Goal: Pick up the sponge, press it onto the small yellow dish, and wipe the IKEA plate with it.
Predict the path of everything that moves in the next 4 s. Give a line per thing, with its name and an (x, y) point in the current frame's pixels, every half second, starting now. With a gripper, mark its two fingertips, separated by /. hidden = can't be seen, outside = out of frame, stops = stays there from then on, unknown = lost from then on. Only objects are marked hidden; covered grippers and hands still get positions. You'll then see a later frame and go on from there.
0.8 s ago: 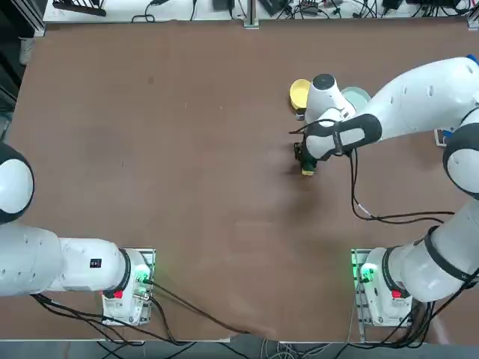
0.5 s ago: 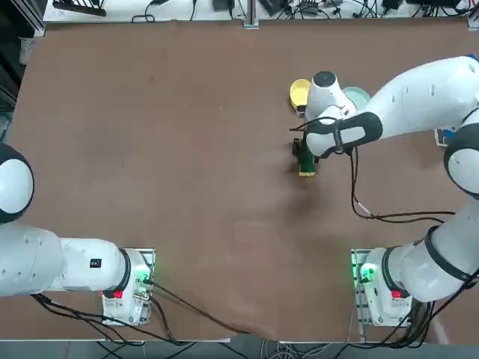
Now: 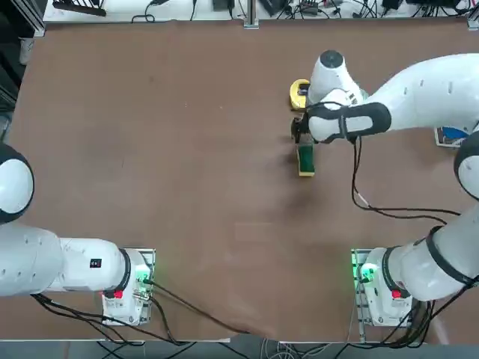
right gripper: (296, 142)/(317, 143) (306, 103)/(327, 106) (329, 58)/(352, 65) (364, 21)/(388, 28) outside outside outside outside outside

